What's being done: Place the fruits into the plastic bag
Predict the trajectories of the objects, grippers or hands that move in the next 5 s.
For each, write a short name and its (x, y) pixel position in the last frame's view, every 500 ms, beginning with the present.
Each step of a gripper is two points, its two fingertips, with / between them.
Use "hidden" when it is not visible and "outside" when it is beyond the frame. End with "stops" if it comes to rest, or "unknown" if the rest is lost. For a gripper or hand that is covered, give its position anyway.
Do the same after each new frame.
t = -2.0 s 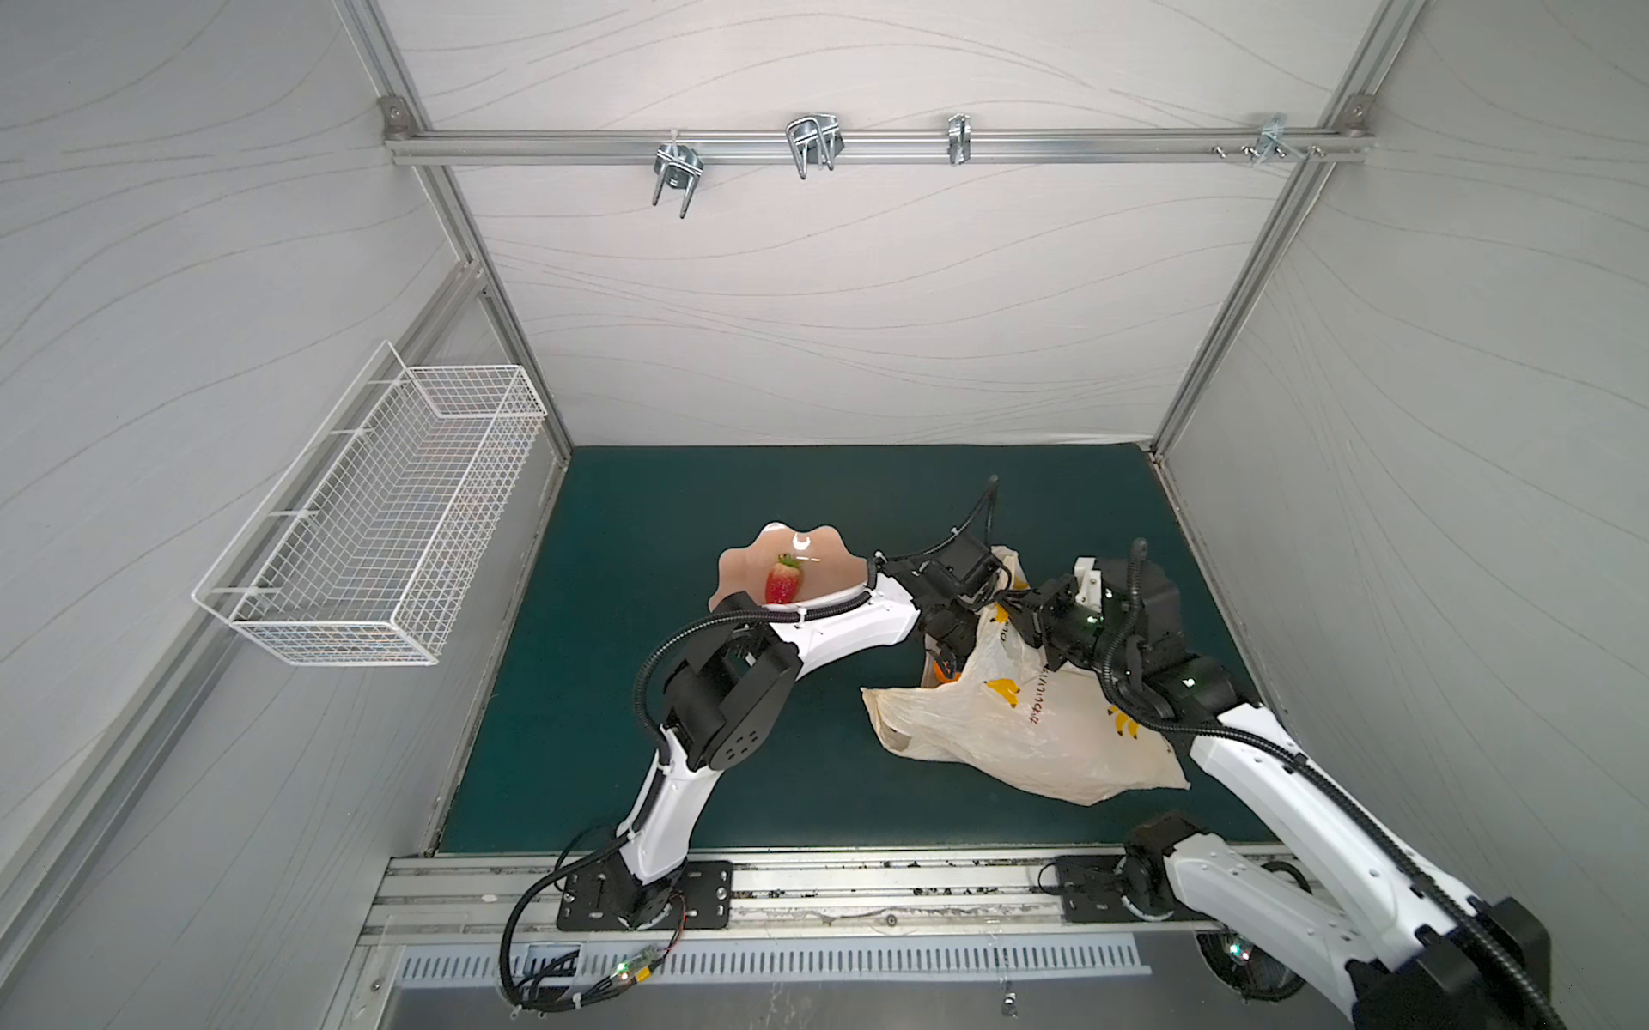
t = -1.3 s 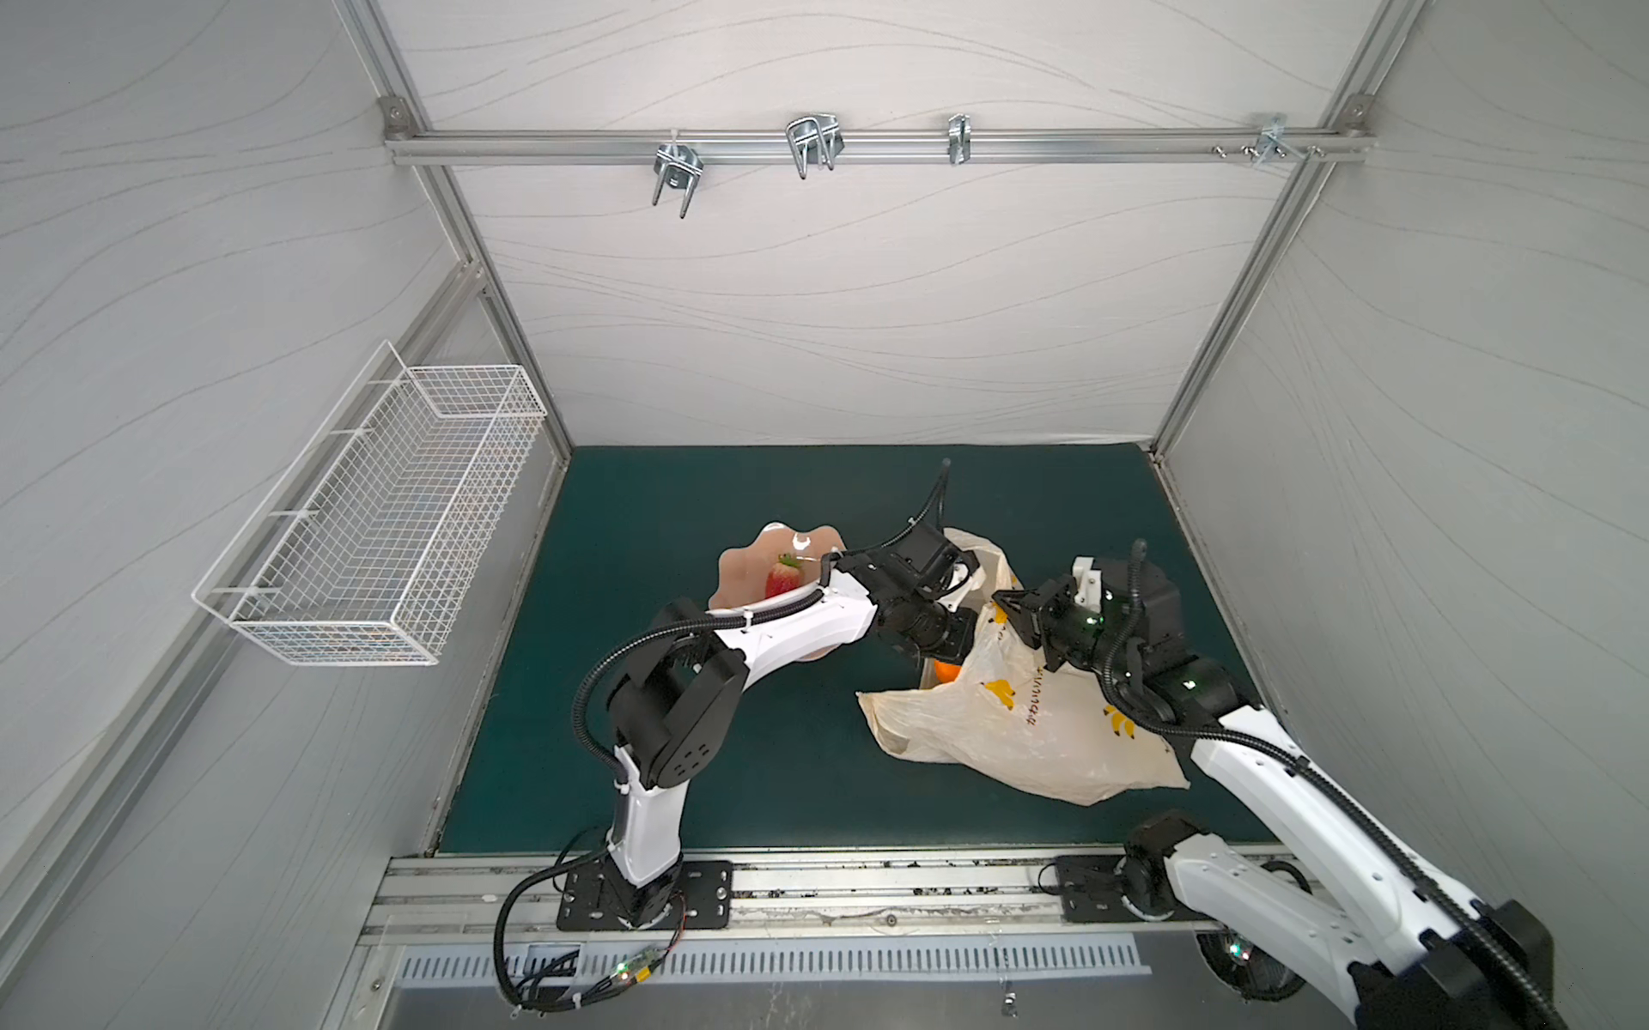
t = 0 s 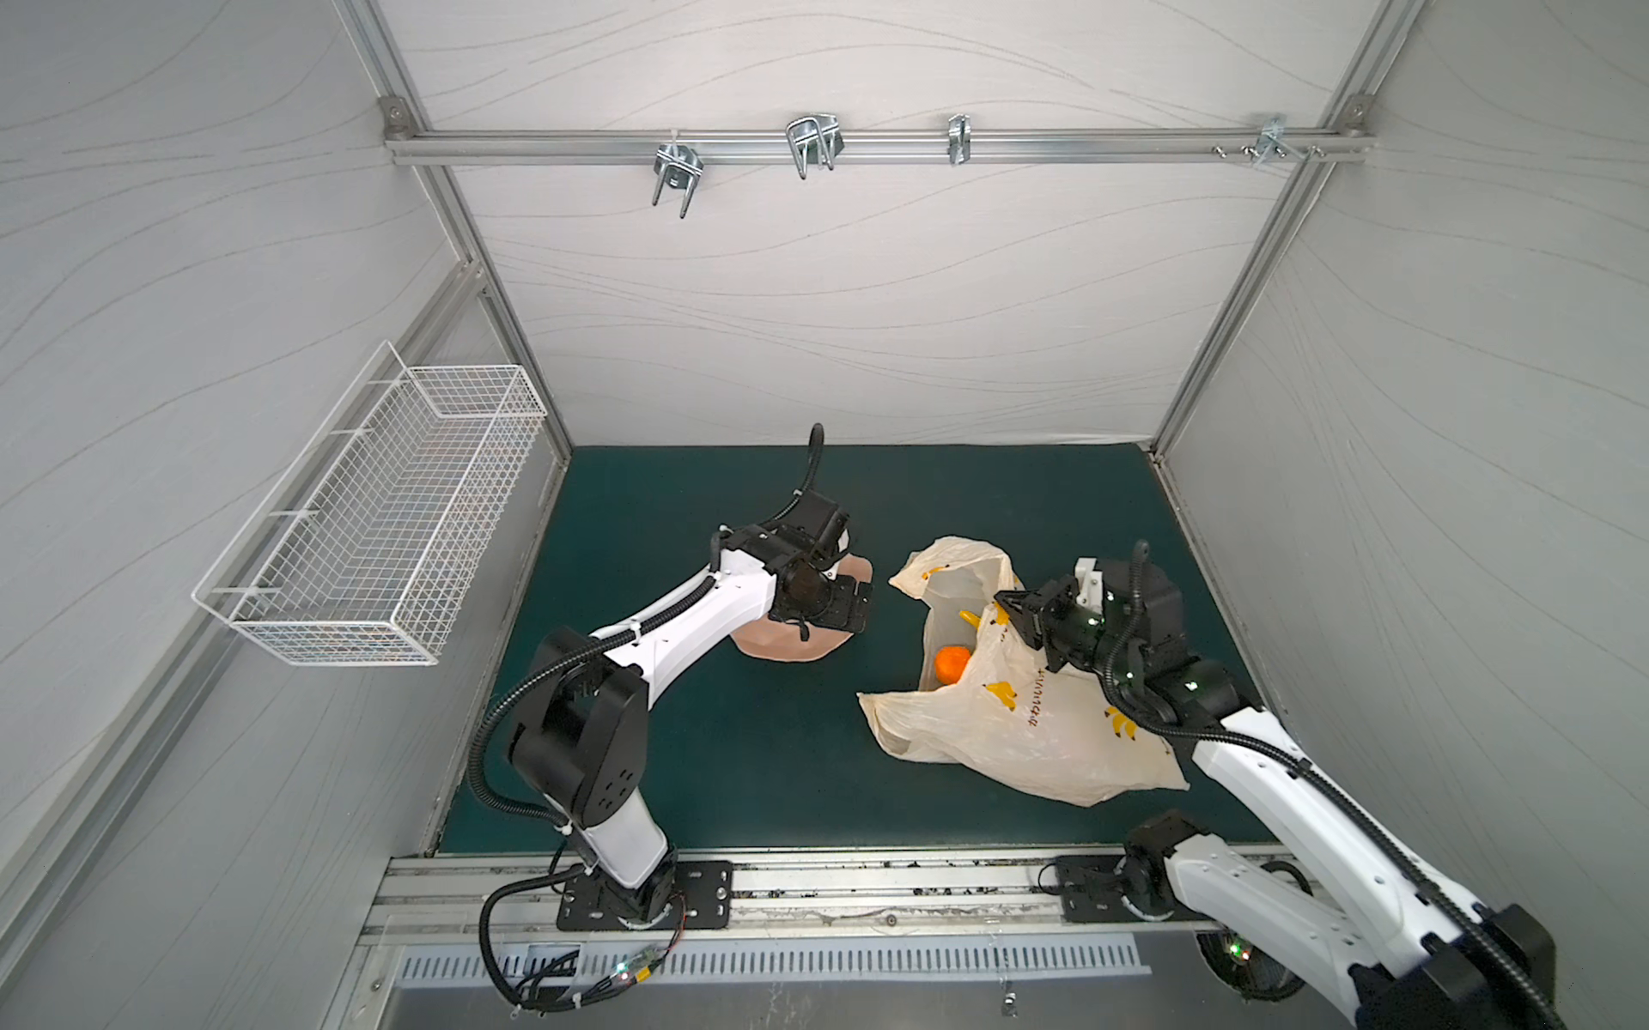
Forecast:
red strawberry: hidden hidden hidden (778, 592) (776, 593) (780, 585) (795, 577) (819, 610) (838, 644) (871, 666) (912, 680)
robot's left gripper: (815, 605)/(871, 615) (768, 595)/(821, 607) (762, 587)/(807, 598) (770, 570)/(806, 580) (775, 576)/(799, 583) (777, 565)/(800, 570) (788, 555)/(811, 557) (816, 591)/(837, 590) (833, 630)/(851, 627) (872, 642)/(889, 642) (916, 666)/(933, 671)

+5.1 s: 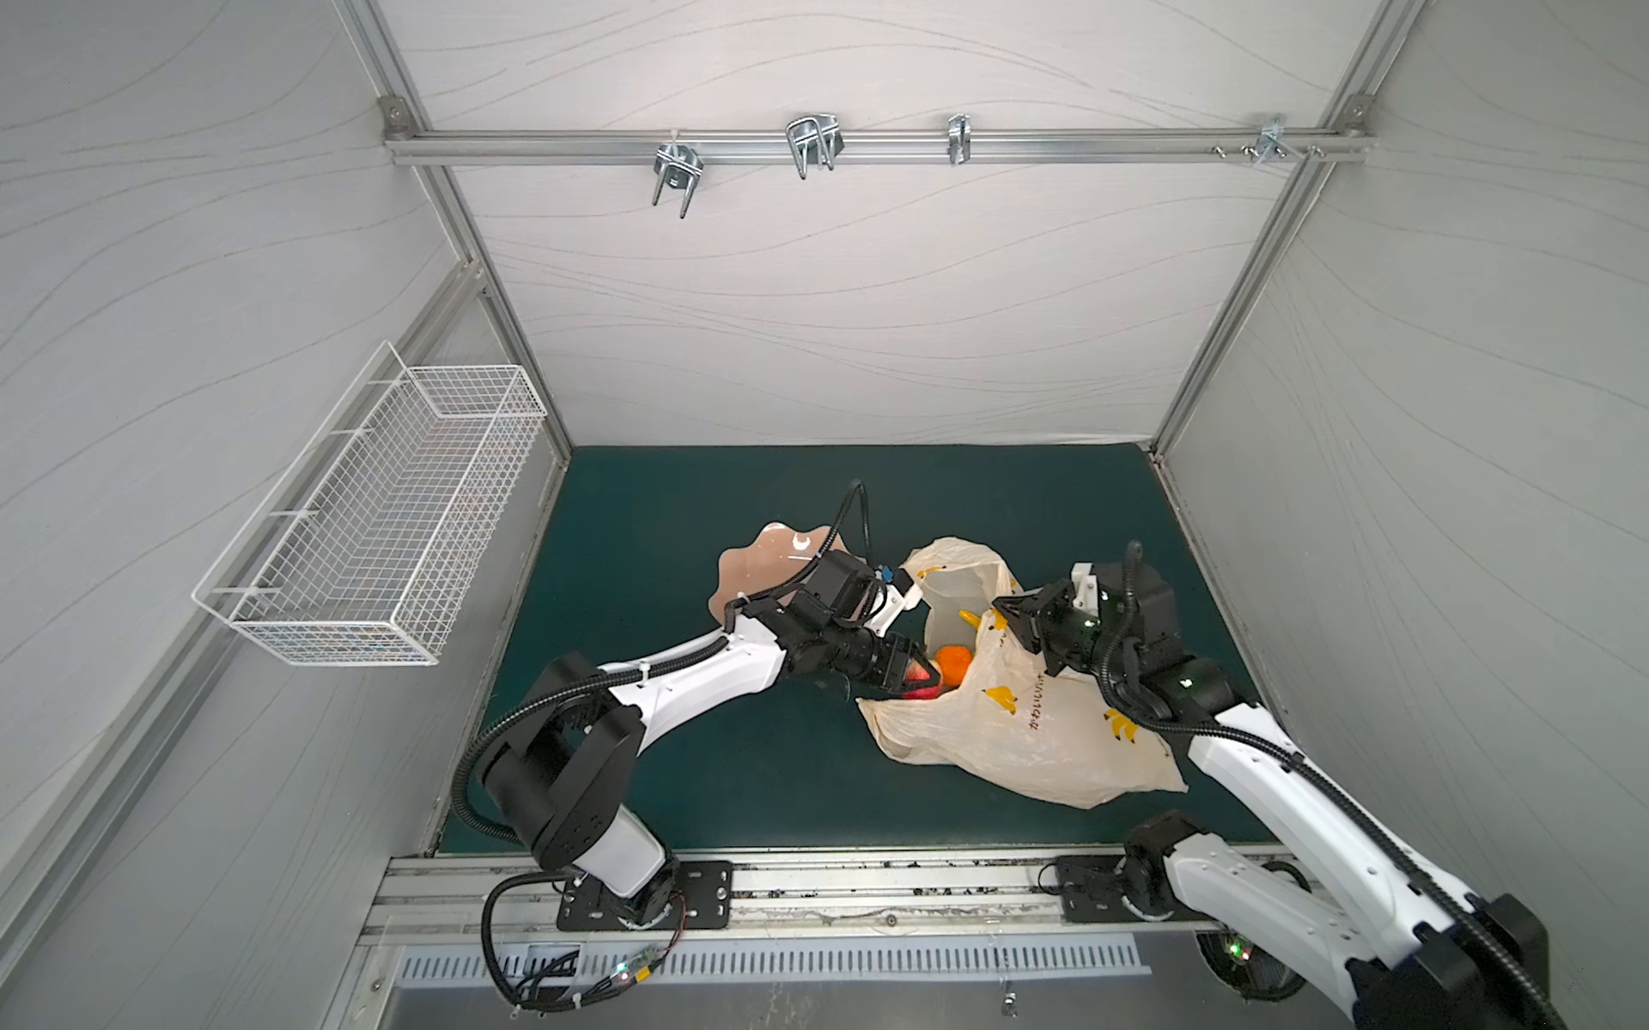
robot's left gripper: (925, 672)/(942, 678) (980, 675)/(998, 683) (1011, 673)/(1029, 681) (1012, 673)/(1044, 686) (995, 665)/(1034, 681) (957, 654)/(996, 669) (909, 643)/(943, 658) (858, 644)/(882, 676) (858, 660)/(875, 709) (878, 700)/(882, 719) (887, 710)/(887, 710)

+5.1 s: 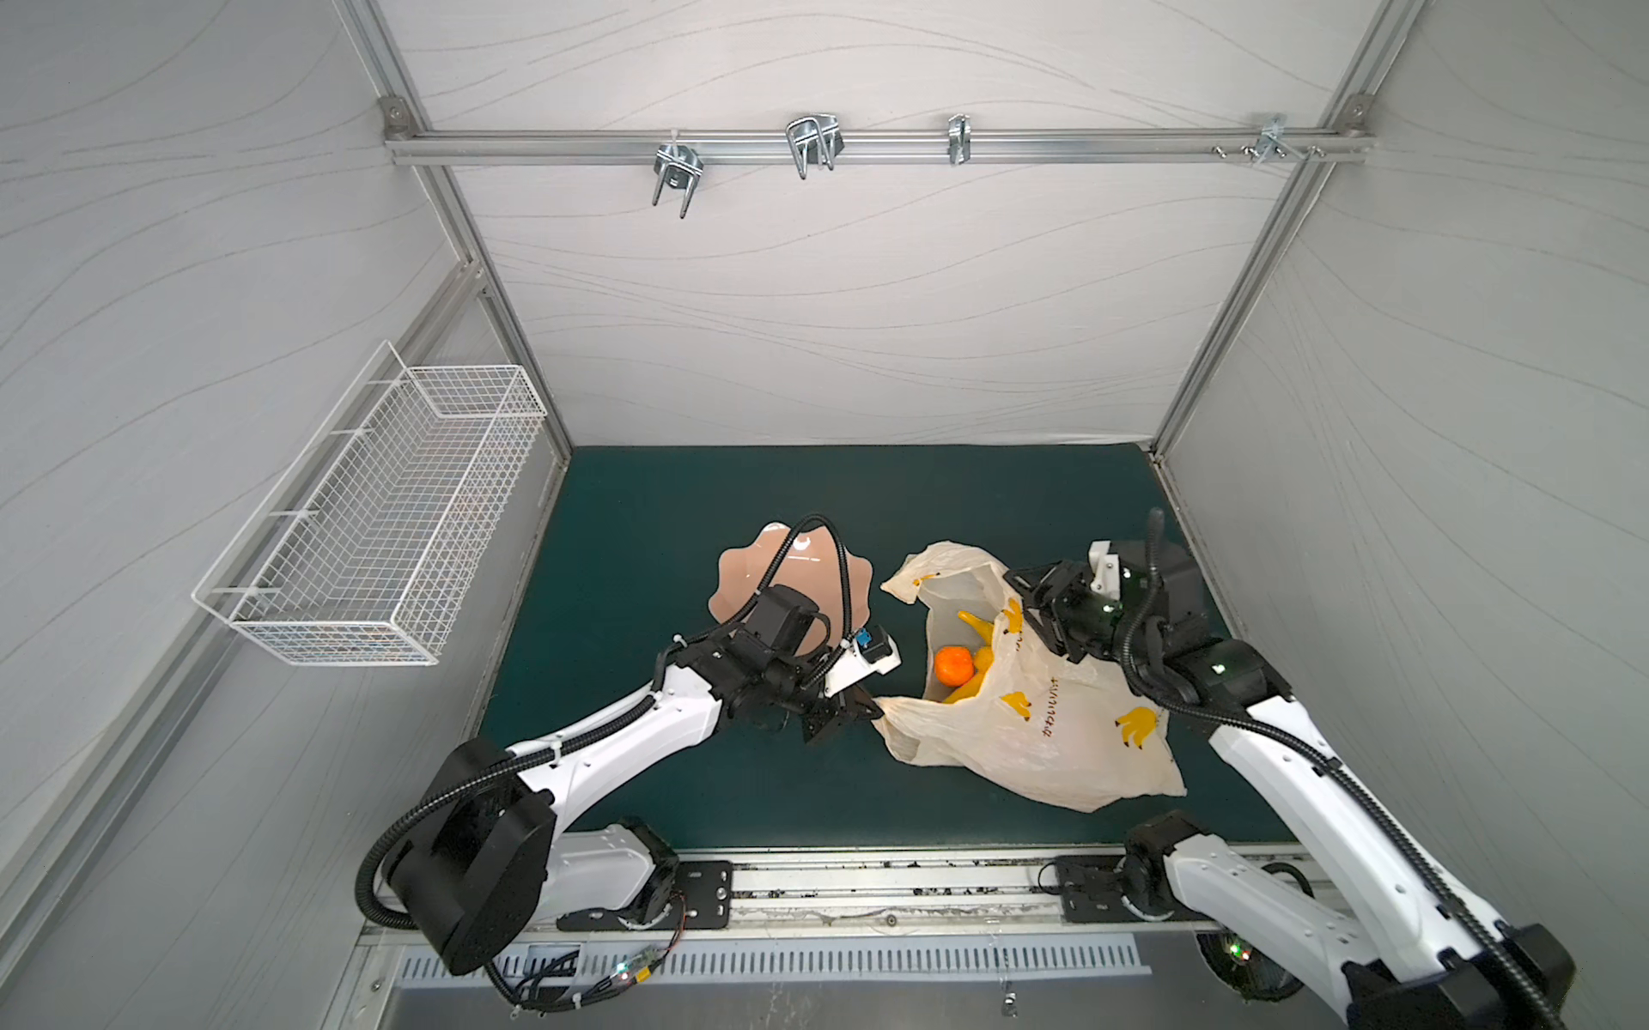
banana-print plastic bag: (1028, 690) (1030, 686) (1029, 688) (1027, 690) (1026, 690) (1022, 673) (1009, 602) (978, 514) (965, 473) (939, 464) (933, 474)
orange fruit: (953, 664) (952, 666) (948, 668) (946, 669) (946, 669) (943, 652) (943, 603) hidden hidden hidden hidden
yellow banana: (971, 685) (958, 694) (952, 699) (951, 700) (951, 700) (954, 681) (969, 626) hidden hidden hidden hidden
robot's left gripper: (888, 709)/(888, 709) (887, 715)/(887, 715) (886, 721)/(886, 721) (885, 721)/(886, 721) (886, 722)/(886, 722) (884, 693)/(884, 693) (920, 527)/(920, 527) (879, 380)/(879, 380) (861, 315)/(861, 315) (844, 297)/(844, 297) (844, 361)/(844, 361)
robot's right gripper: (1007, 574)/(1018, 601) (997, 497)/(1047, 501) (891, 588)/(923, 542) (883, 605)/(903, 553) (878, 590)/(886, 553) (907, 529)/(907, 529) (1056, 387)/(1056, 387) (1119, 372)/(1119, 372) (1117, 401)/(1117, 401) (1096, 447)/(1096, 447) (1056, 469)/(1056, 469)

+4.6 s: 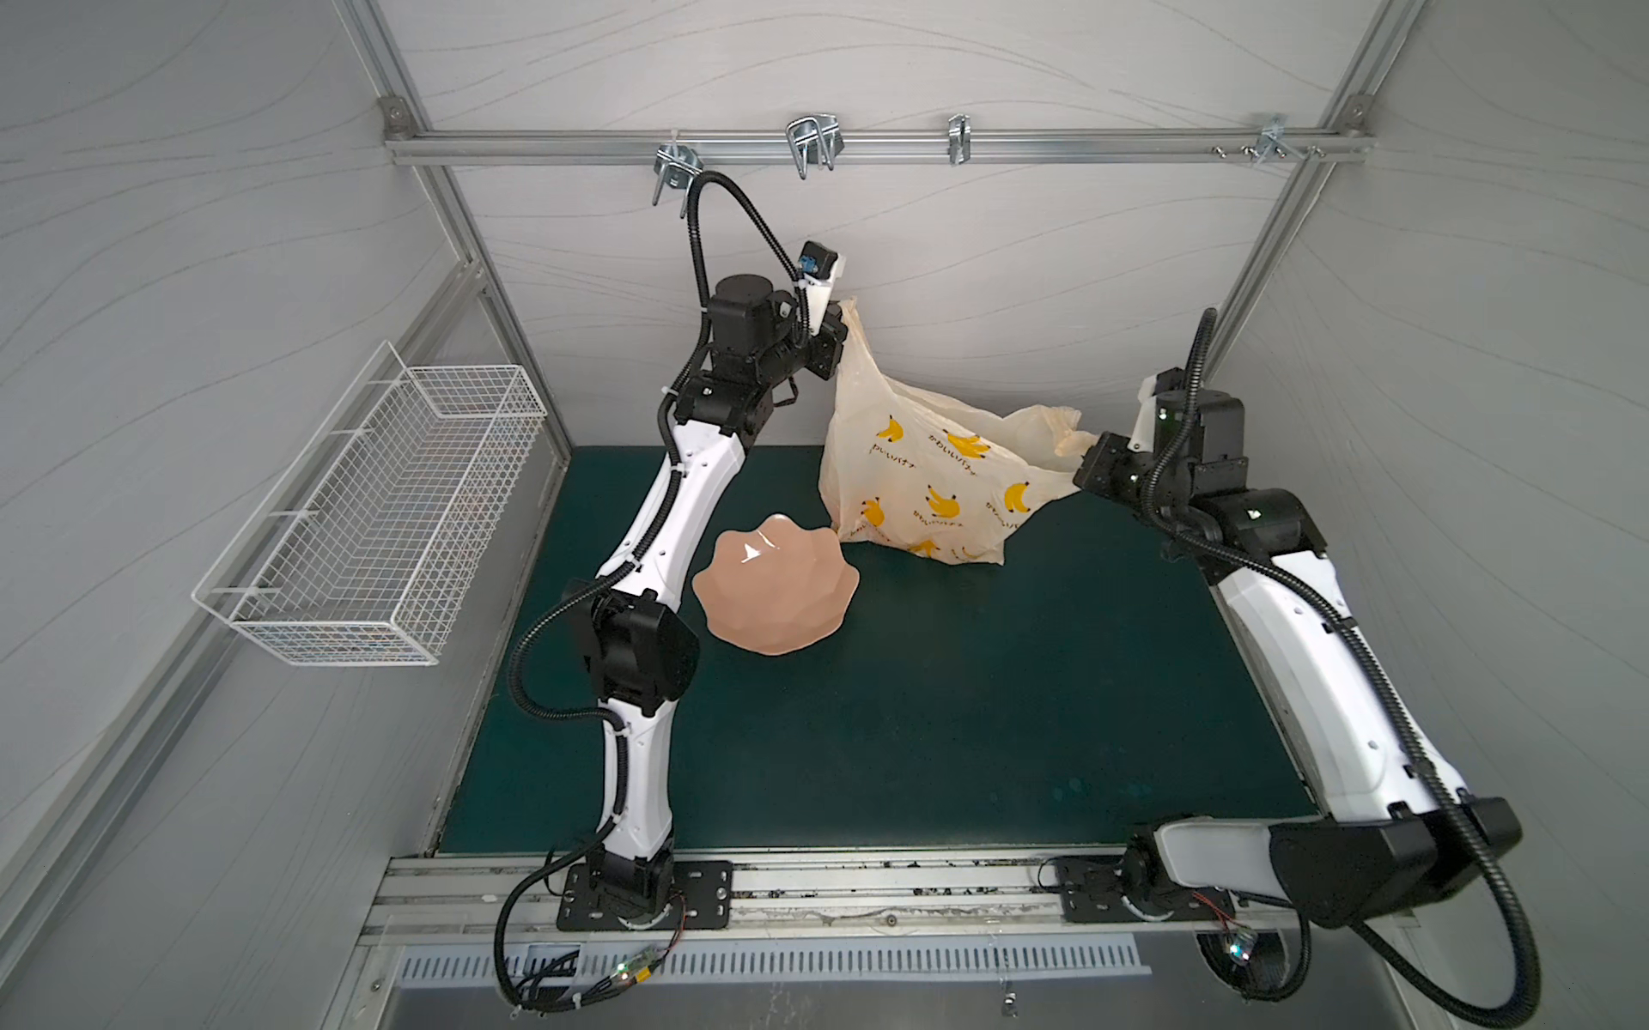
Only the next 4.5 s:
robot's left gripper: (844, 307)/(844, 307) (844, 360)/(844, 360) (819, 328)/(856, 352) (796, 328)/(845, 359) (763, 357)/(824, 392) (747, 440)/(809, 468) (602, 590)/(667, 574) (627, 617)/(686, 604) (653, 581)/(710, 578) (656, 582)/(712, 580)
robot's right gripper: (1088, 451)/(1088, 451) (1057, 469)/(1057, 469) (1044, 463)/(1072, 472) (1040, 456)/(1095, 474) (1053, 449)/(1117, 464) (1060, 470)/(1124, 481) (1109, 552)/(1175, 572) (1091, 612)/(1152, 629) (1050, 580)/(1109, 585) (1052, 575)/(1111, 579)

